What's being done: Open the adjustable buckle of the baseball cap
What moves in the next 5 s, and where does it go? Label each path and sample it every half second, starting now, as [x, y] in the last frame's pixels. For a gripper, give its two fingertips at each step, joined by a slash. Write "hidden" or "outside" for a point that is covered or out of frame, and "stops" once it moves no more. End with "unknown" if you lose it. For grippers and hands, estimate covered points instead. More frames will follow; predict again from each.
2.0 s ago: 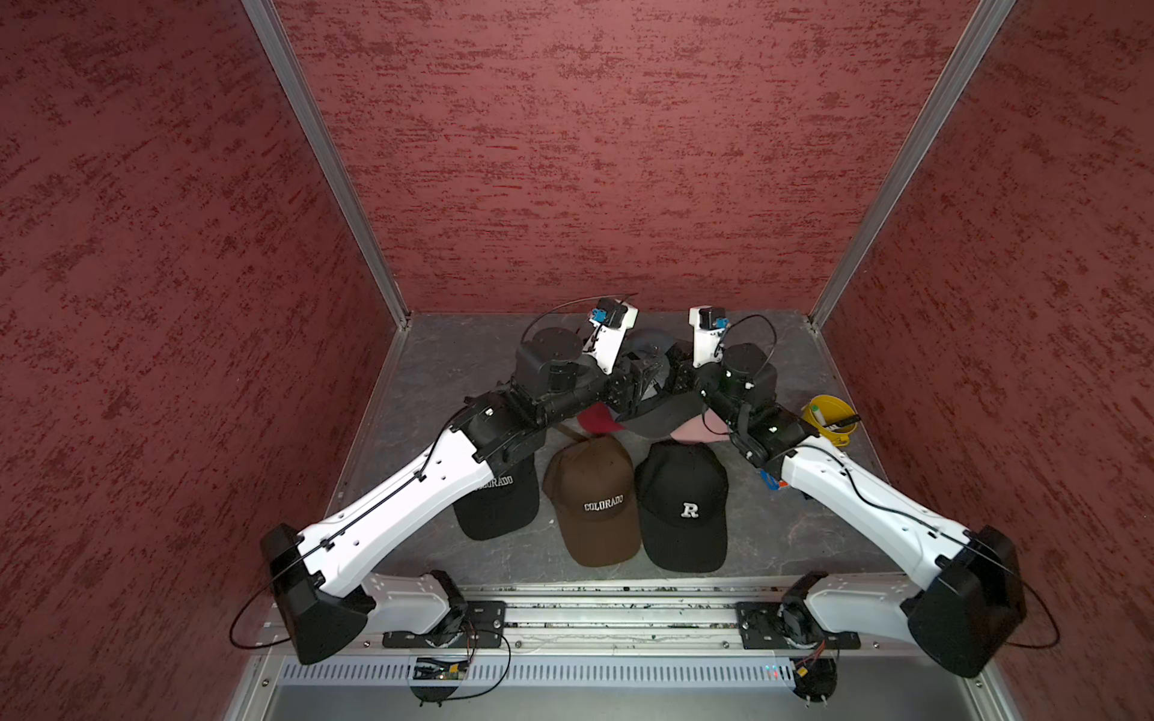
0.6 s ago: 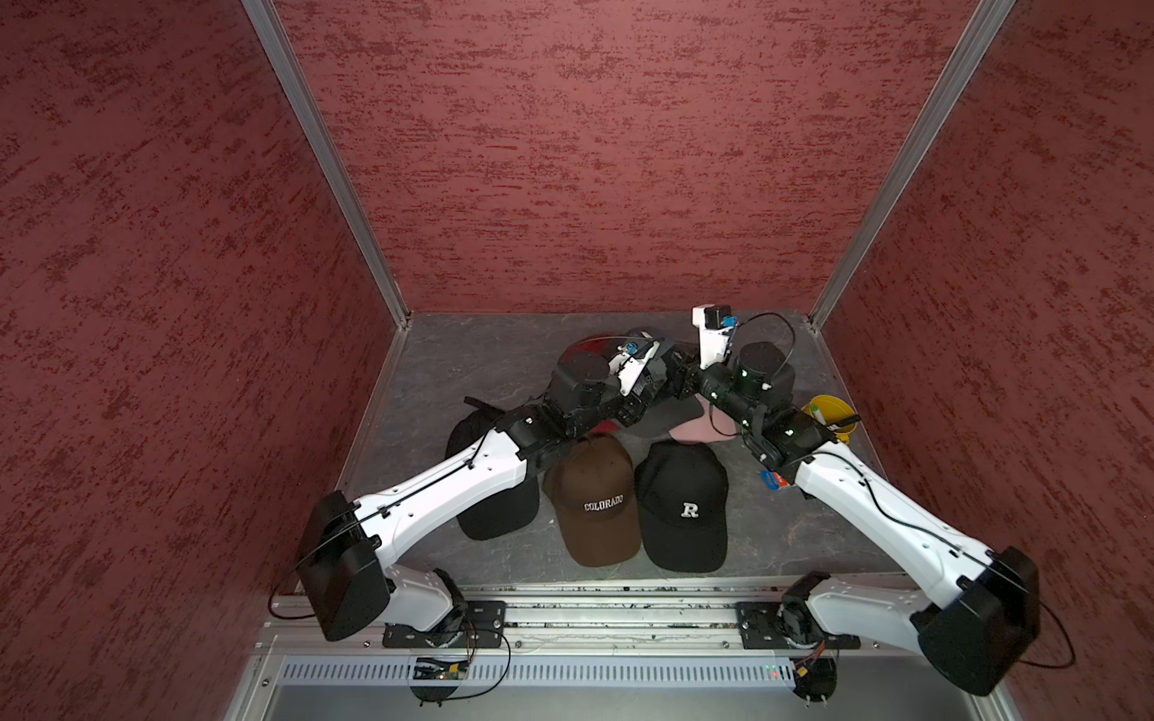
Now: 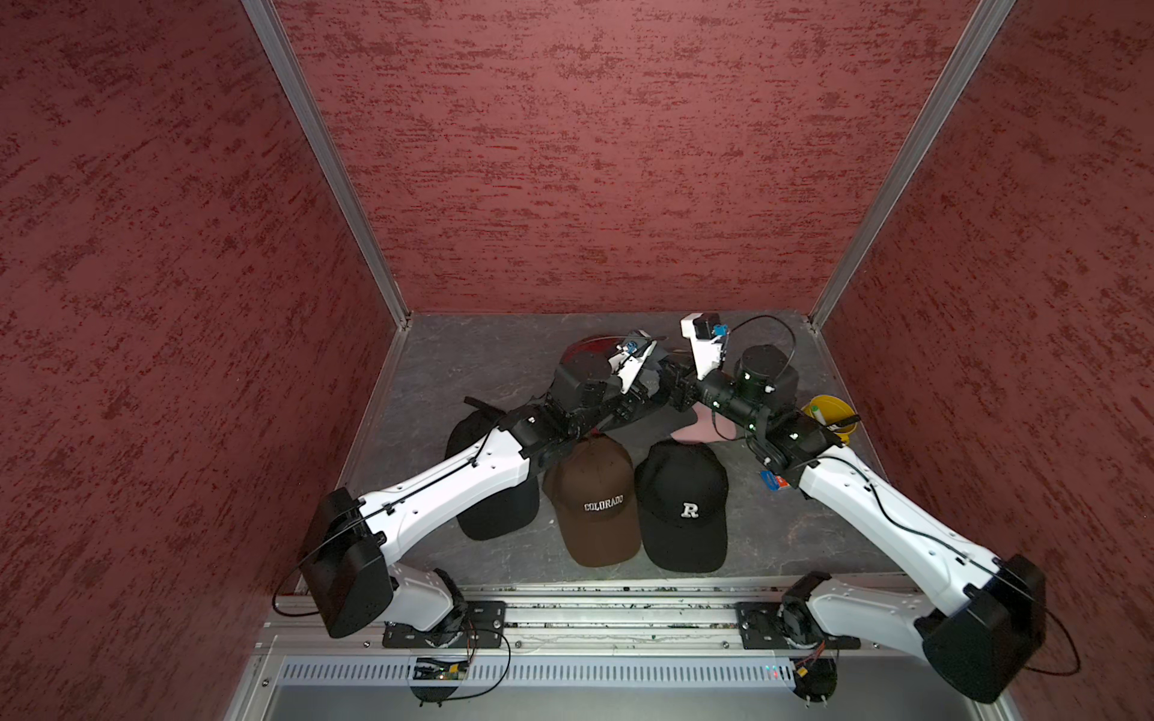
gray Colorado baseball cap: [637, 382] [641, 403] [645, 417] [647, 418] [651, 416] [652, 413] [653, 417] [653, 418] [656, 403] [659, 388] [660, 374]
robot's left gripper: [642, 366]/[643, 367] [659, 376]/[660, 377] [661, 394]/[662, 395] [668, 398]/[669, 399] [673, 395]/[674, 396] [675, 392]/[676, 392] [678, 396]/[679, 397] [679, 401]/[680, 402] [674, 406]/[675, 407] [667, 401]/[668, 402] [650, 368]/[652, 370]
robot's right gripper: [653, 355]/[654, 354] [656, 366]/[667, 357] [665, 373]/[680, 359] [663, 379]/[673, 367] [667, 372]/[667, 371] [674, 362]/[675, 361] [667, 373]/[677, 362] [671, 369]/[671, 368] [682, 353]/[683, 352] [687, 337]/[688, 337] [688, 330]/[689, 330]

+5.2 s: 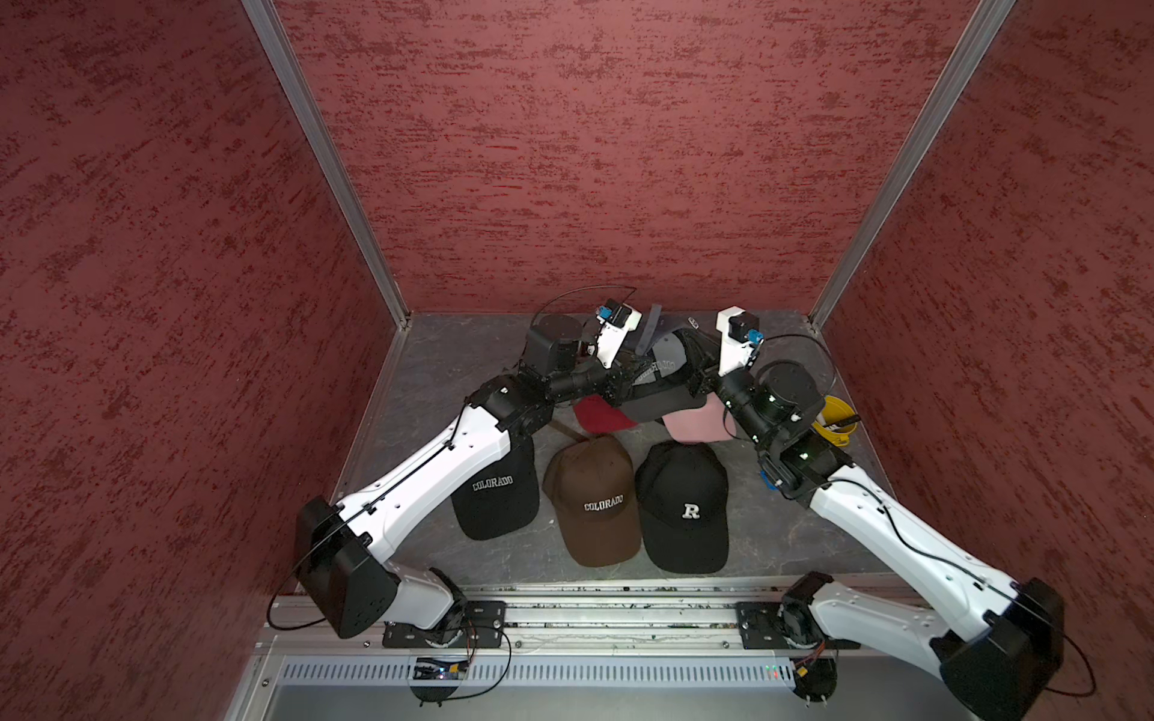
gray Colorado baseball cap: [660, 368] [657, 367] [661, 364] [671, 352] [681, 346] [689, 344] [700, 335] [714, 341] [696, 333] [594, 332] [552, 346]
robot's left gripper: [648, 360]/[651, 362] [619, 337]/[636, 344] [601, 355]/[627, 363] [645, 379]/[670, 392] [693, 395]/[717, 411] [706, 374]/[736, 389] [712, 377]/[723, 381] [708, 388]/[709, 389] [673, 372]/[675, 373] [585, 357]/[586, 357] [527, 353]/[528, 353]
robot's right gripper: [689, 329]/[690, 329] [684, 324]/[684, 324] [687, 314]/[688, 314] [697, 303]/[698, 304] [708, 299]/[709, 299] [720, 306]/[721, 307] [723, 307]/[724, 308] [721, 312]/[722, 312] [696, 312]/[714, 317] [675, 320]/[701, 316] [669, 330]/[697, 325]

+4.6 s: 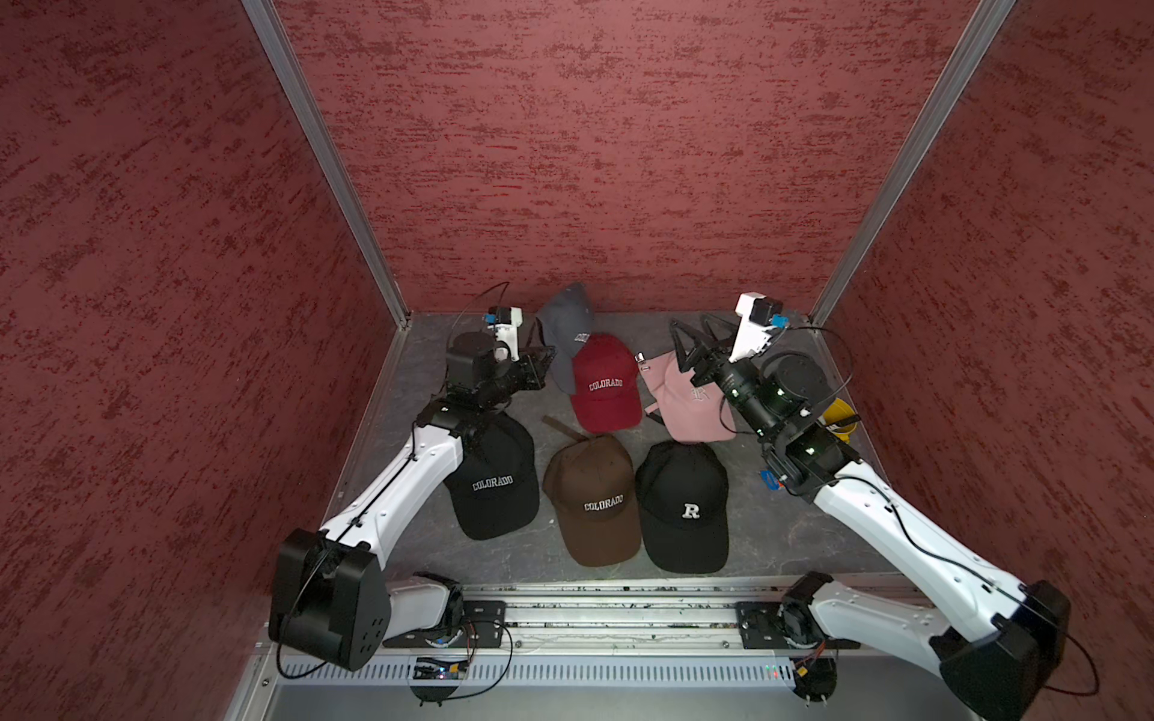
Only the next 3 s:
gray Colorado baseball cap: [566, 332] [546, 351] [541, 363] [536, 375] [530, 378] [523, 382] [519, 384]
robot's left gripper: [555, 351]/[556, 351] [529, 359]/[530, 359] [526, 371]/[526, 370] [510, 397]/[521, 390] [491, 388]/[522, 385] [429, 412]/[473, 403] [452, 409]/[494, 406]
robot's right gripper: [674, 320]/[701, 315] [669, 331]/[696, 326] [676, 333]/[704, 329] [669, 342]/[700, 336] [663, 357]/[705, 348] [723, 391]/[770, 399] [767, 404]/[813, 418]

